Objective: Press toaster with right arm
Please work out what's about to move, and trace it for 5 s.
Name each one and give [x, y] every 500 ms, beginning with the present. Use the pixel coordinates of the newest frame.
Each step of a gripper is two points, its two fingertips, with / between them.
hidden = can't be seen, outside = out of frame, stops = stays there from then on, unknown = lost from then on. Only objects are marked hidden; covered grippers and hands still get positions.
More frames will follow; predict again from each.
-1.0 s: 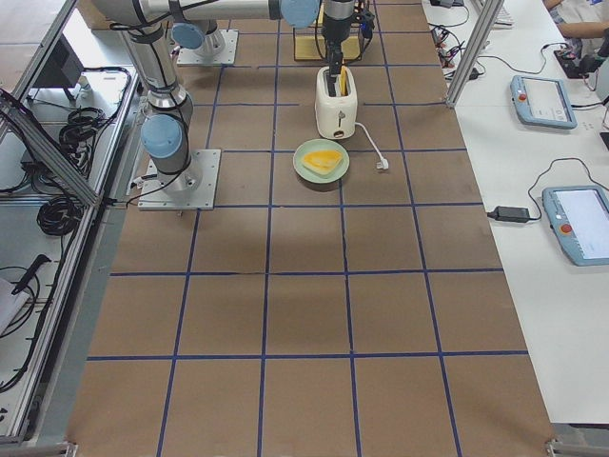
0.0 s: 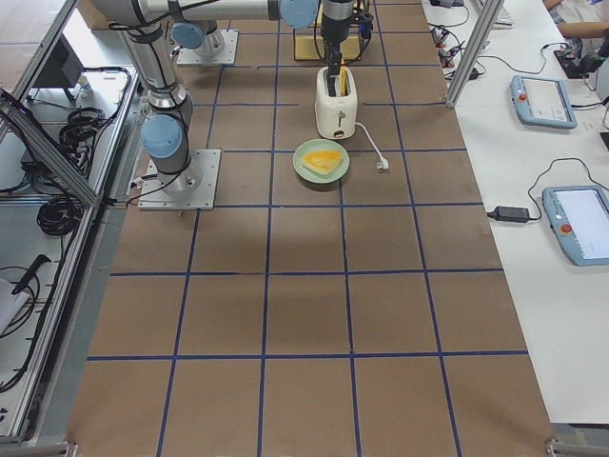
toaster lever: [342, 115] [342, 115] [342, 115] [342, 115] [342, 115] [342, 115] [342, 116] [341, 119] [341, 123] [341, 126] [341, 129]
black robot gripper: [333, 75]/[335, 74] [333, 76]/[335, 75] [335, 82]/[337, 81] [336, 87]/[338, 87] [337, 93]/[340, 93] [337, 102]/[340, 102] [337, 110]/[340, 110] [338, 115]/[341, 115] [339, 121]/[341, 121] [339, 125]/[342, 125] [340, 128]/[343, 128]

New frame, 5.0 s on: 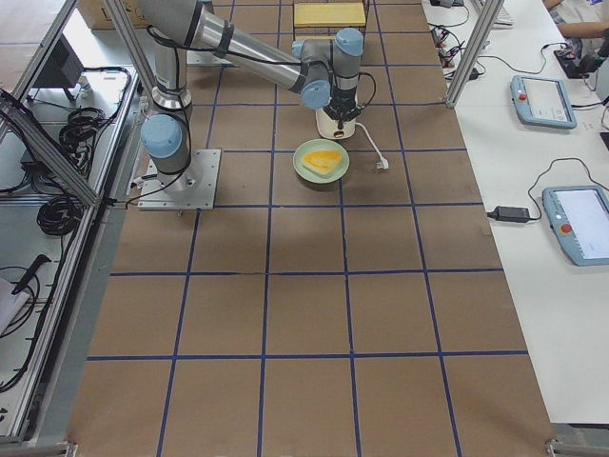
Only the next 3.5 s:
toaster lever: [341, 129] [341, 129] [341, 124] [341, 119] stops
black robot gripper: [340, 128]/[343, 128] [340, 128]/[343, 128] [339, 115]/[342, 115] [338, 100]/[340, 100] [336, 87]/[339, 87] [334, 79]/[336, 79] stops

